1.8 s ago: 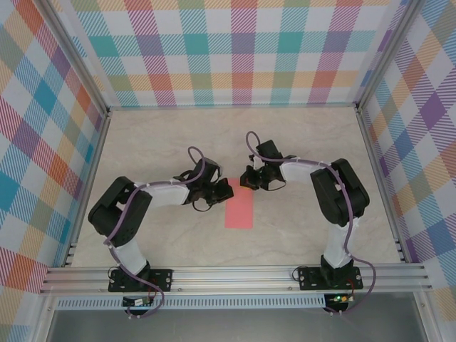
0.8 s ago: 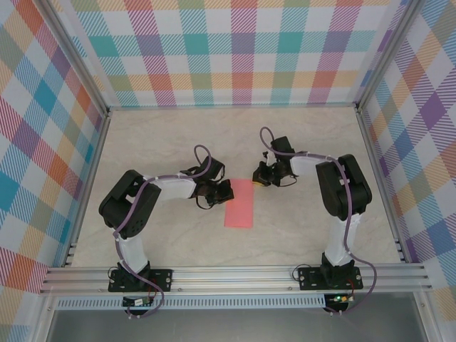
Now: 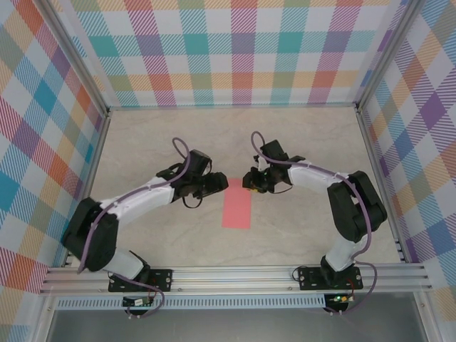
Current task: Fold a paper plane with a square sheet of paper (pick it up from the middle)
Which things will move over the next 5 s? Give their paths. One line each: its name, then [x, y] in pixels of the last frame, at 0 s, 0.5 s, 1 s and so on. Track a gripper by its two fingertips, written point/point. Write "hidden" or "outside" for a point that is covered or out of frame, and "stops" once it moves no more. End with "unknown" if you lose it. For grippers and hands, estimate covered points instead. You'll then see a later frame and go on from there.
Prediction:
pink folded paper: [237, 203] [237, 204] [230, 201] [225, 199] stops
robot's left gripper: [211, 189]/[224, 184] [165, 205]/[187, 192] [176, 213]/[195, 200] [195, 214]/[207, 204] [205, 213]/[215, 205] [207, 213]/[215, 207] [208, 216]/[216, 211] [209, 219]/[218, 214] [212, 217]/[220, 213] [215, 210]/[223, 206] [212, 212]/[221, 209]
robot's right gripper: [243, 186]/[247, 188] [235, 207]/[241, 208] [224, 200]/[228, 201] [229, 191]/[234, 193] [234, 189]/[237, 190] [235, 189]/[238, 190] [236, 189]/[238, 190] [236, 189]/[238, 190] [236, 189]/[238, 190] [235, 189]/[237, 190] [229, 187]/[231, 188]

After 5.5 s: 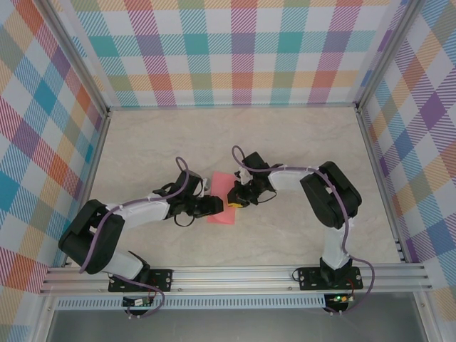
robot's left gripper: [214, 211]/[223, 209] [212, 211]/[221, 210] [212, 217]/[215, 216] [212, 217]/[216, 216] [220, 212]/[225, 210] [222, 206]/[229, 202] [223, 206]/[230, 202] [224, 205]/[228, 203] stops
robot's right gripper: [228, 204]/[229, 204] [228, 205]/[230, 205] [224, 203]/[226, 204] [228, 210]/[229, 210] [228, 210]/[229, 210] [228, 208]/[230, 209] [235, 207]/[236, 207] [233, 200]/[238, 203] [229, 201]/[233, 203] [229, 201]/[234, 203] [228, 204]/[230, 205]

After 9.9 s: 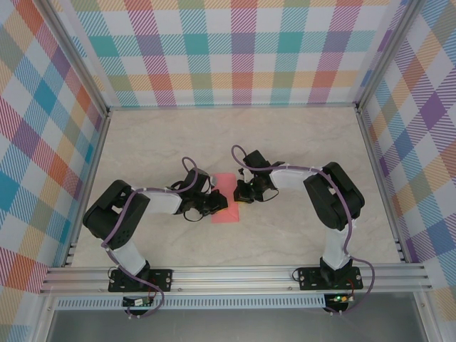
robot's right gripper: [236, 200]/[236, 201] [236, 196]/[239, 197] [232, 208]/[232, 208] [232, 218]/[232, 218] stops

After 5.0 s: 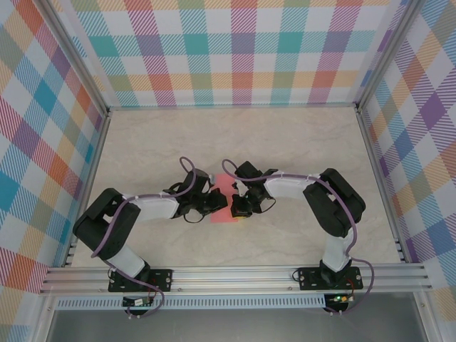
robot's left gripper: [227, 204]/[228, 204] [228, 209]/[228, 209] [222, 205]/[222, 205] [205, 195]/[205, 195] [217, 198]/[218, 198] [219, 201]/[219, 201] stops
robot's right gripper: [234, 218]/[234, 218] [234, 218]/[234, 218] [235, 219]/[236, 219] [235, 219]/[235, 219] [234, 218]/[234, 218] [234, 219]/[235, 219] [223, 204]/[224, 204] [224, 210]/[224, 210] [225, 212]/[225, 212] [231, 218]/[231, 218] [239, 224]/[239, 224]

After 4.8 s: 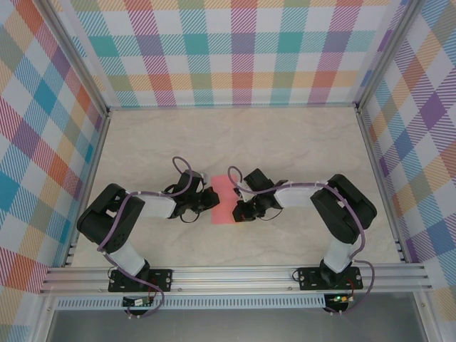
pink folded paper: [225, 199] [225, 199] [225, 199] [225, 199] [225, 199] [225, 199] [225, 199] [224, 196] [219, 191] [180, 180] [195, 175]
robot's left gripper: [218, 201]/[218, 201] [218, 201]/[219, 200] [203, 196]/[218, 187] [196, 209]/[213, 196] [210, 206]/[218, 199] [218, 204]/[223, 199] [221, 202]/[225, 198] [223, 202]/[225, 200] [218, 185]/[218, 185] [190, 172]/[190, 172] [201, 182]/[201, 182]
robot's right gripper: [235, 221]/[235, 221] [245, 222]/[247, 222] [231, 193]/[239, 195] [229, 200]/[234, 201] [233, 200]/[234, 200] [234, 199]/[235, 199] [235, 198]/[236, 198] [233, 188]/[244, 190] [244, 175]/[265, 182] [265, 172]/[288, 180] [278, 172]/[302, 182]

